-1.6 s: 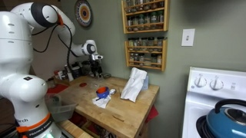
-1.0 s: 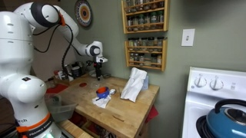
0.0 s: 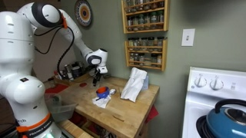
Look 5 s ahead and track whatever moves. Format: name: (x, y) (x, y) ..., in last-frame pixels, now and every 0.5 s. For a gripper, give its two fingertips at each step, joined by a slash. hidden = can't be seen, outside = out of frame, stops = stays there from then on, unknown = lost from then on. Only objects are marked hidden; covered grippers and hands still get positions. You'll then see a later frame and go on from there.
small clear plastic cup: (96, 84) (96, 84) (95, 85) (95, 83) (96, 82) (97, 82) (100, 82) (103, 81) (104, 82) (108, 85) (109, 85)
gripper: (95, 86)/(98, 81) (94, 88)/(97, 83) (94, 89)/(96, 86) (93, 86)/(95, 84) (94, 82)/(97, 81) (97, 84)/(100, 83) (100, 84)/(103, 83) (103, 83)/(106, 82) (104, 83)/(106, 82) (102, 82)/(106, 82) (104, 81)/(107, 80)

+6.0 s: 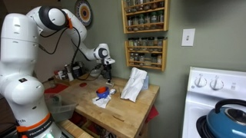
small clear plastic cup: (110, 85) (110, 85) (110, 85) (108, 84) (107, 83) (105, 81) (101, 80) (101, 82) (101, 83) (102, 82) (103, 80)
gripper: (110, 82)/(111, 80) (110, 86)/(110, 82) (109, 87)/(110, 82) (110, 88)/(111, 83) (109, 87)/(110, 83) (104, 83)/(106, 80) (101, 81)/(104, 80) (102, 83)/(104, 82) (101, 85)/(103, 84) (103, 83)/(103, 82) (105, 81)/(103, 80)

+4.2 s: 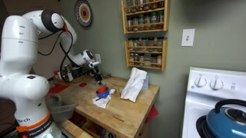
small clear plastic cup: (101, 83) (102, 81) (104, 80) (105, 80) (105, 80) (106, 79) stops
gripper: (101, 84)/(103, 84) (104, 82)/(103, 81) (106, 80)/(103, 80) (106, 80)/(103, 79) (107, 80)/(104, 79) (107, 77)/(104, 77) (109, 77)/(105, 76) (111, 77)/(107, 76) (111, 76)/(105, 75) (108, 72)/(102, 70) (105, 75)/(98, 73)

